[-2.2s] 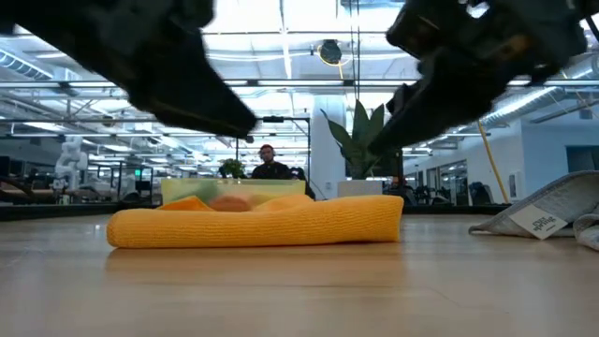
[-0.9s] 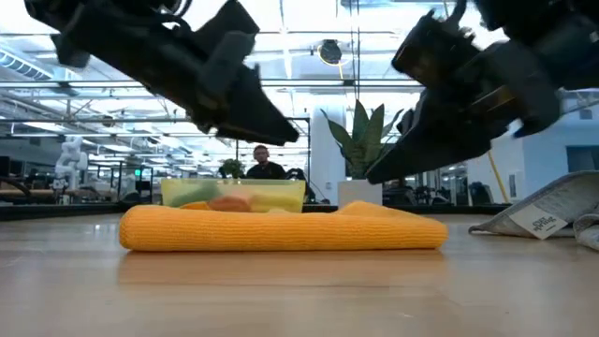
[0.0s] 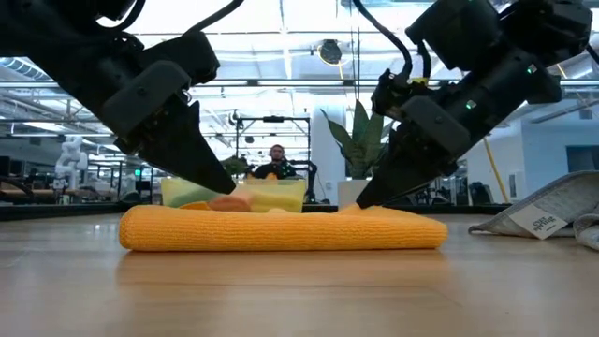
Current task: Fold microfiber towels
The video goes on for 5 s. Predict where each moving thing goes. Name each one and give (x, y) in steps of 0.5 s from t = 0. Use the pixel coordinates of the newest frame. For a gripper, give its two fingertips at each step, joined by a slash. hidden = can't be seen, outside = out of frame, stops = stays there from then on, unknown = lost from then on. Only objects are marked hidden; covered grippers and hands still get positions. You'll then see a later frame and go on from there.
orange microfiber towel: (281, 227) (282, 224) (283, 215) (283, 212) (283, 213) (283, 213) (282, 199) (275, 200) (267, 213) (270, 212) (275, 214)
robot's left gripper: (226, 190)/(232, 190) (229, 167)/(235, 170) (221, 140)/(210, 154) (232, 172)/(215, 185) (231, 165)/(220, 183) (223, 208)/(207, 220) (214, 196)/(213, 197) (214, 171)/(213, 172) (216, 212)/(216, 214) (222, 204)/(220, 214) (226, 181)/(224, 191)
robot's right gripper: (362, 204)/(365, 206) (362, 202)/(362, 201) (402, 170)/(402, 170) (392, 175)/(392, 175) (389, 175)/(389, 175) (390, 175)/(390, 175) (370, 153)/(370, 153) (349, 132)/(349, 132) (347, 185)/(347, 185) (356, 167)/(356, 167) (359, 199)/(359, 199)

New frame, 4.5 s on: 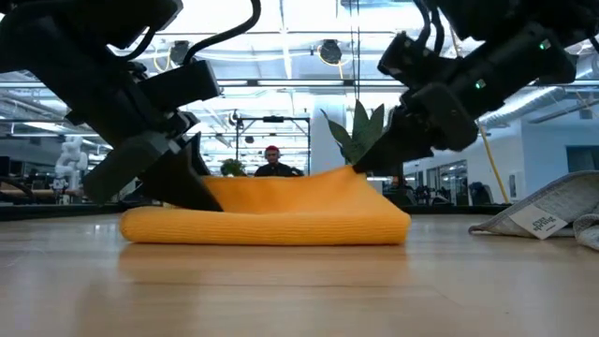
orange microfiber towel: (270, 212) (275, 214) (280, 217) (285, 219) (276, 222) (276, 223) (272, 222) (276, 222) (277, 223) (276, 225) (271, 225)
robot's left gripper: (222, 204)/(220, 214) (226, 181)/(224, 191) (202, 163)/(205, 166) (241, 163)/(244, 164) (206, 225)/(214, 231) (253, 164)/(261, 163) (330, 194)/(341, 192) (321, 223)/(334, 224) (326, 147)/(337, 144) (218, 214)/(222, 224) (203, 181)/(205, 187)
robot's right gripper: (356, 167)/(356, 167) (359, 199)/(359, 199) (359, 198)/(359, 196) (350, 171)/(350, 172) (358, 218)/(359, 218) (359, 186)/(359, 186) (378, 239)/(378, 239) (392, 234)/(392, 234) (375, 161)/(375, 161) (354, 227)/(354, 227) (350, 188)/(350, 188)

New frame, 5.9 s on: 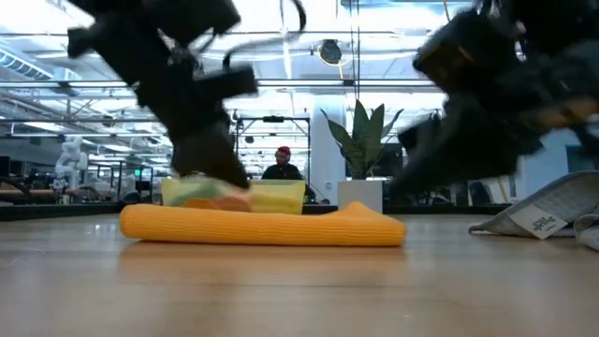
orange microfiber towel: (263, 226) (263, 226) (292, 224) (302, 224) (312, 225) (316, 224) (320, 223) (322, 223) (318, 223) (346, 208) (366, 196)
robot's left gripper: (244, 180)/(247, 192) (232, 184)/(226, 189) (244, 199)/(241, 212) (254, 178)/(252, 184) (254, 212)/(254, 226) (261, 176)/(260, 186) (286, 189)/(290, 193) (280, 225)/(284, 232) (283, 195)/(287, 200) (294, 210)/(298, 216) (315, 214)/(317, 218)
robot's right gripper: (392, 196)/(392, 196) (350, 203)/(350, 203) (396, 238)/(396, 238) (393, 178)/(393, 178) (410, 223)/(410, 223) (405, 169)/(405, 169) (386, 228)/(364, 213) (362, 216)/(343, 199) (366, 249)/(358, 242) (378, 224)/(377, 224) (382, 155)/(381, 155)

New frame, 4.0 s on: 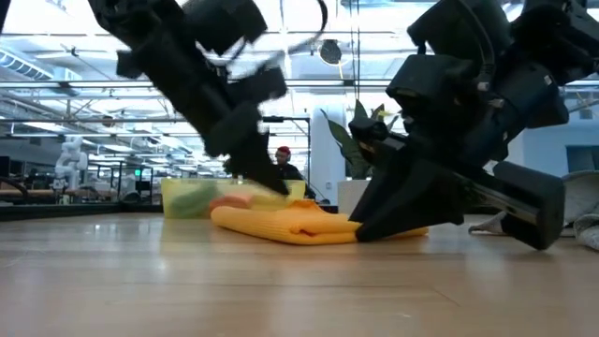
orange microfiber towel: (318, 223) (346, 208) (366, 196) (352, 192) (337, 189) (320, 190) (328, 183) (335, 176) (331, 181) (332, 194) (330, 198)
robot's left gripper: (283, 195)/(287, 200) (294, 210)/(298, 216) (315, 214)/(317, 218) (336, 225)/(337, 228) (272, 164)/(267, 167) (231, 210)/(225, 219) (249, 166)/(246, 168) (265, 215)/(265, 216) (267, 220)/(266, 220) (260, 202)/(260, 202) (255, 202)/(255, 203)
robot's right gripper: (366, 249)/(358, 242) (378, 224)/(377, 224) (382, 155)/(381, 155) (355, 109)/(354, 110) (316, 145)/(316, 145) (300, 152)/(300, 152) (326, 118)/(325, 118) (327, 119)/(327, 119) (303, 136)/(303, 136) (316, 169)/(316, 169) (314, 196)/(314, 196)

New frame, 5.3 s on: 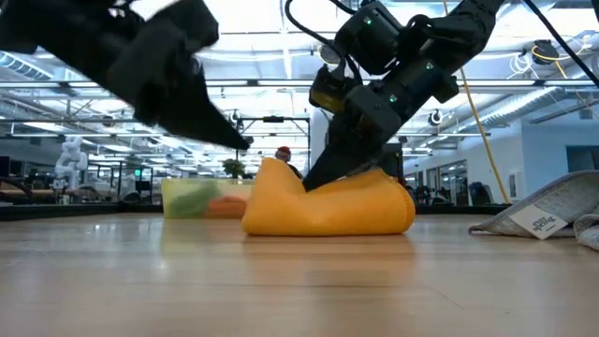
orange microfiber towel: (328, 201) (326, 205) (324, 208) (324, 211) (322, 211) (319, 211) (325, 212) (331, 213) stops
robot's left gripper: (249, 152)/(249, 151) (284, 166)/(285, 166) (270, 209)/(270, 209) (270, 210)/(271, 210) (281, 185)/(282, 185) (272, 219)/(272, 220) (280, 212)/(280, 212) (280, 202)/(280, 202) (285, 157)/(286, 157) (285, 179)/(286, 179) (303, 154)/(303, 154)
robot's right gripper: (306, 190)/(306, 190) (299, 182)/(299, 182) (303, 188)/(303, 188) (318, 153)/(317, 155) (357, 189)/(356, 190) (360, 168)/(360, 168) (344, 154)/(344, 154) (356, 228)/(356, 228) (352, 163)/(352, 163) (347, 216)/(347, 216) (341, 186)/(341, 186)

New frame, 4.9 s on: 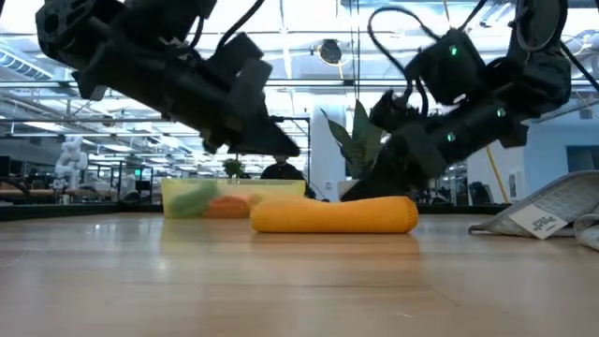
robot's left gripper: (298, 156)/(299, 156) (295, 208)/(296, 208) (288, 228)/(288, 228) (295, 196)/(295, 196) (283, 216)/(283, 217) (289, 166)/(289, 166) (284, 212)/(285, 212) (277, 133)/(278, 132) (249, 156)/(255, 155) (243, 188)/(247, 190) (241, 208)/(241, 208)
robot's right gripper: (343, 204)/(343, 204) (350, 178)/(350, 178) (380, 231)/(380, 231) (353, 187)/(353, 187) (371, 215)/(371, 215) (359, 197)/(359, 197) (361, 207)/(361, 207) (354, 164)/(354, 164) (390, 149)/(390, 149) (393, 139)/(393, 139) (399, 138)/(399, 138)

